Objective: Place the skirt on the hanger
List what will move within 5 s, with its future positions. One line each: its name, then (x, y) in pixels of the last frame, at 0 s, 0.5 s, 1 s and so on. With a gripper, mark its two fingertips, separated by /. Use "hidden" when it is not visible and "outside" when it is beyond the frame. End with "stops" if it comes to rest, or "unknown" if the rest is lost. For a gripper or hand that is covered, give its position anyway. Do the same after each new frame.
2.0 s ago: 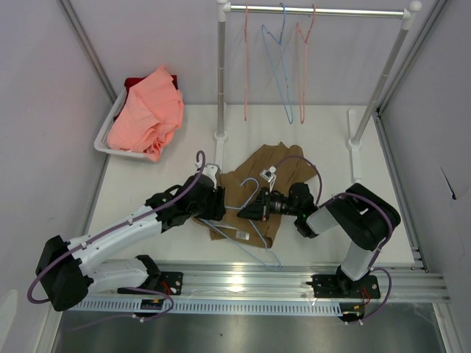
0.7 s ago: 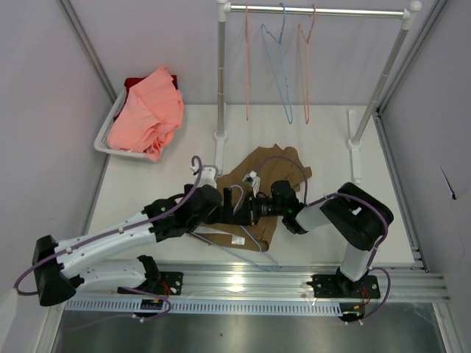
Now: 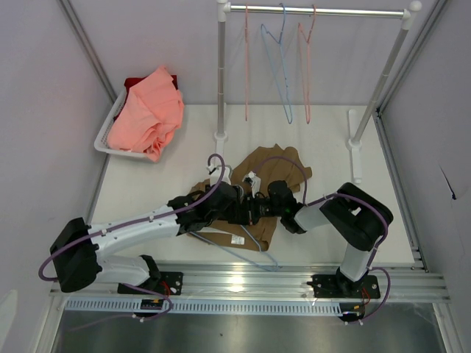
brown pleated skirt: (249, 197) (249, 197) (249, 197) (249, 197) (250, 197) (250, 197) (250, 196) (250, 196) (251, 194) (253, 187) (254, 185)
light blue wire hanger: (230, 232) (229, 232) (228, 233) (227, 234) (227, 234) (228, 233) (228, 233) (227, 233) (229, 232) (232, 217) (230, 210)
robot's left gripper: (225, 206)/(240, 207) (229, 206)/(244, 207) (221, 206)/(236, 207) (225, 208)/(237, 210) (234, 212)/(241, 214) (238, 212)/(240, 212) (237, 209)/(243, 211) (237, 210)/(240, 211) (241, 213)/(241, 213) (236, 192)/(236, 192) (227, 184)/(227, 184)
robot's right gripper: (228, 221)/(229, 220) (236, 218)/(245, 214) (251, 217)/(263, 212) (265, 227)/(277, 224) (268, 230)/(279, 227) (266, 239)/(277, 234) (269, 241)/(279, 237) (271, 243)/(280, 239) (271, 241)/(277, 239) (284, 222)/(285, 222) (288, 219)/(294, 218)

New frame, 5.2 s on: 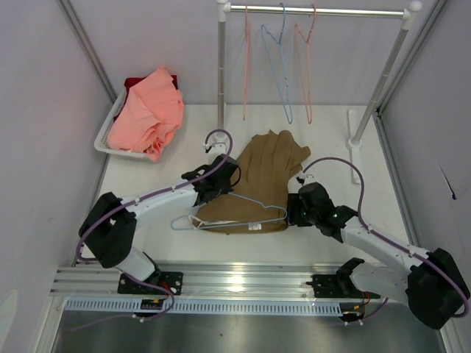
light blue wire hanger: (229, 207) (227, 208) (229, 206) (229, 205) (229, 204) (228, 200) (230, 196) (229, 196) (228, 197) stops
robot's right gripper: (284, 218)/(297, 217) (276, 229)/(280, 227) (269, 234)/(272, 233) (271, 229)/(275, 228) (272, 218)/(277, 217) (267, 219)/(281, 214) (262, 230)/(277, 221) (265, 222)/(277, 216) (272, 209)/(274, 208) (277, 202)/(278, 202) (276, 196)/(276, 195)

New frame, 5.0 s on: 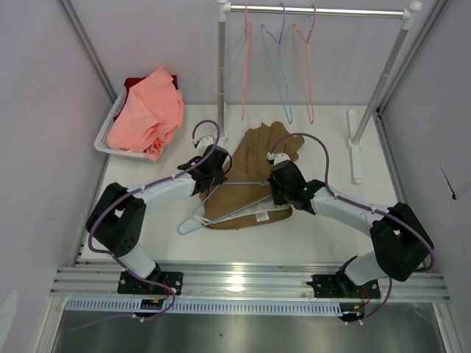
robot's left gripper: (219, 177)/(219, 177) (217, 178)/(217, 178) (213, 181)/(213, 181) (212, 184)/(212, 184) (213, 183)/(213, 183) (214, 183)/(214, 183) (216, 183)/(216, 183) (217, 182)/(217, 182) stops
robot's right gripper: (276, 196)/(276, 195) (277, 194)/(277, 194) (272, 195)/(273, 194) (266, 195)/(275, 192) (281, 220)/(286, 219) (277, 216)/(284, 214) (275, 206)/(282, 204) (275, 205)/(283, 201) (275, 204)/(281, 201) (278, 201)/(282, 200) (279, 201)/(279, 201)

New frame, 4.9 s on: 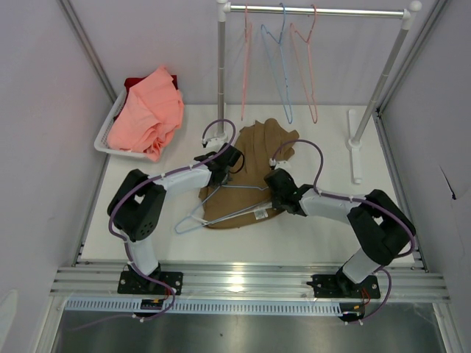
robot's right gripper: (279, 201)/(279, 201) (277, 205)/(277, 205) (276, 212)/(281, 211) (279, 212)/(282, 211) (279, 210)/(279, 210) (277, 204)/(277, 204) (281, 198)/(281, 198) (282, 194)/(282, 194) (277, 222)/(280, 222) (278, 224)/(282, 223) (272, 220)/(278, 218)

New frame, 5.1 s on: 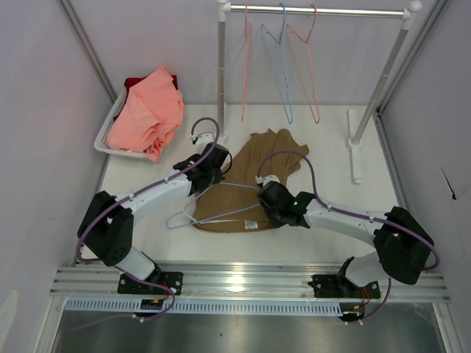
robot's right gripper: (273, 221)/(278, 218) (272, 219)/(279, 215) (269, 215)/(277, 211) (271, 214)/(276, 211) (272, 215)/(278, 210) (273, 212)/(273, 212) (274, 202)/(274, 202) (277, 200)/(277, 200) (279, 200)/(279, 200) (278, 198)/(278, 198) (277, 197)/(277, 197)

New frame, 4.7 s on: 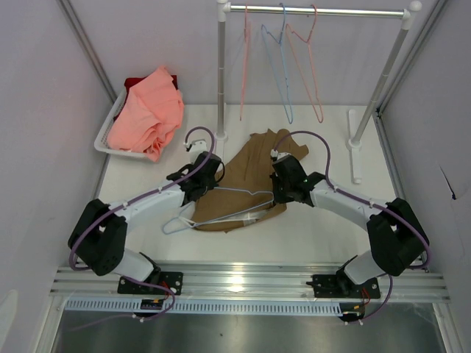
brown pleated skirt: (251, 182) (251, 182) (250, 182) (250, 182) (249, 182) (249, 182) (251, 182) (256, 184) (261, 186) (266, 188) (271, 188)
light blue wire hanger: (216, 202) (216, 201) (218, 202) (218, 202) (219, 201) (220, 199) (224, 197) (228, 198) (233, 199) (238, 200) (242, 200)
robot's left gripper: (208, 179)/(208, 179) (207, 179)/(207, 179) (209, 179)/(209, 179) (210, 177)/(210, 177) (210, 177)/(210, 177) (213, 175)/(213, 175) (218, 172)/(218, 172) (222, 173)/(222, 173) (230, 175)/(230, 175) (235, 175)/(235, 175) (238, 180)/(238, 180)
robot's right gripper: (277, 198)/(277, 198) (277, 197)/(277, 197) (277, 197)/(277, 197) (275, 199)/(275, 199) (272, 201)/(272, 201) (272, 203)/(272, 203) (273, 201)/(273, 201) (277, 195)/(277, 195) (276, 199)/(276, 199) (276, 207)/(276, 207) (280, 210)/(280, 210)

